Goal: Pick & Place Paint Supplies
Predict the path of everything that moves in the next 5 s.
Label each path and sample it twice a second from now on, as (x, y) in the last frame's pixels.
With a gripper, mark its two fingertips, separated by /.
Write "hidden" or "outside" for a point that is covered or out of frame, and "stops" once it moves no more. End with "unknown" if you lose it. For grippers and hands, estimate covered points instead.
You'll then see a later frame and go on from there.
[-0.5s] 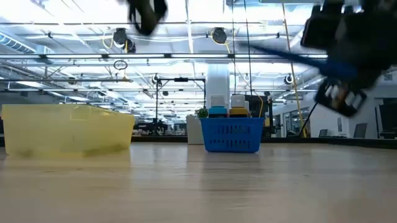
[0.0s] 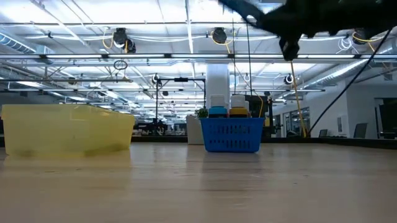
robot's left gripper: outside outside (190, 11)/(190, 10) (166, 2)/outside outside (100, 17)/(98, 15) (97, 41)/(96, 39) (99, 57)/(98, 55) stops
robot's right gripper: (257, 18)/(256, 20) (254, 92)/(255, 92) (241, 100)/(244, 102) (243, 66)/(247, 72) (297, 15)/(294, 24) (321, 24)/(316, 33) (306, 48)/(303, 56) (301, 75)/(300, 80) stops

